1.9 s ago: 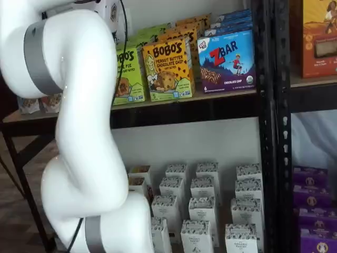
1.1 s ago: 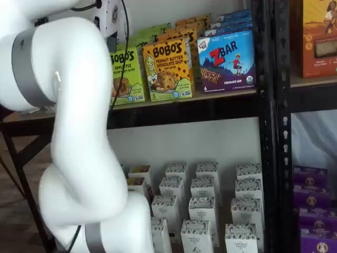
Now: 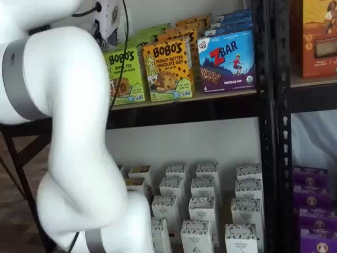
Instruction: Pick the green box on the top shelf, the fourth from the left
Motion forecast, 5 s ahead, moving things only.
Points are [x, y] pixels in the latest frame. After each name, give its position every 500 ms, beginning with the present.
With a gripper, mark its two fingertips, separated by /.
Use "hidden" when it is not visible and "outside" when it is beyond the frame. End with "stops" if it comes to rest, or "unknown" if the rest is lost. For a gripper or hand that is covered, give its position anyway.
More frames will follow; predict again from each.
white gripper with black fingers: [97, 62]/[110, 57] [102, 61]/[113, 56] [107, 60]/[116, 55] [112, 60]/[120, 54] [118, 60]/[124, 53] [120, 62]/[126, 55] [120, 64]/[128, 56] [120, 65]/[128, 58] [121, 66]/[128, 59] [123, 67]/[129, 60] [124, 67]/[130, 61]

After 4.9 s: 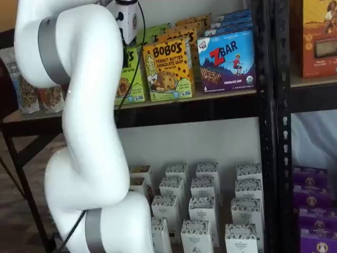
white gripper with black fingers: [124, 67]/[130, 61] [125, 67]/[130, 62] [126, 67]/[130, 63] [126, 67]/[130, 63] [127, 67]/[130, 63] [127, 67]/[130, 64] [127, 67]/[130, 64] [127, 66]/[130, 63] [126, 64]/[129, 62] [123, 62]/[127, 60] [121, 61]/[125, 59]

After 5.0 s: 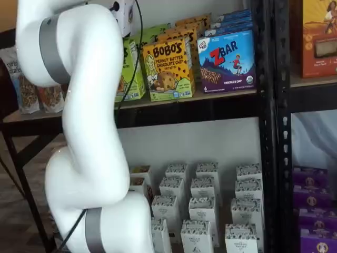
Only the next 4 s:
green Bobo's apple pie box: [118, 72] [115, 70] [112, 67] [110, 65] [110, 65] [111, 66] [113, 68] [115, 71] [116, 72]
white gripper with black fingers: [121, 61]/[125, 59] [118, 58]/[122, 56] [115, 55]/[120, 54] [113, 53]/[118, 52] [113, 52]/[118, 51] [114, 53]/[119, 52] [115, 56]/[120, 54] [117, 58]/[122, 56] [118, 59]/[124, 57]

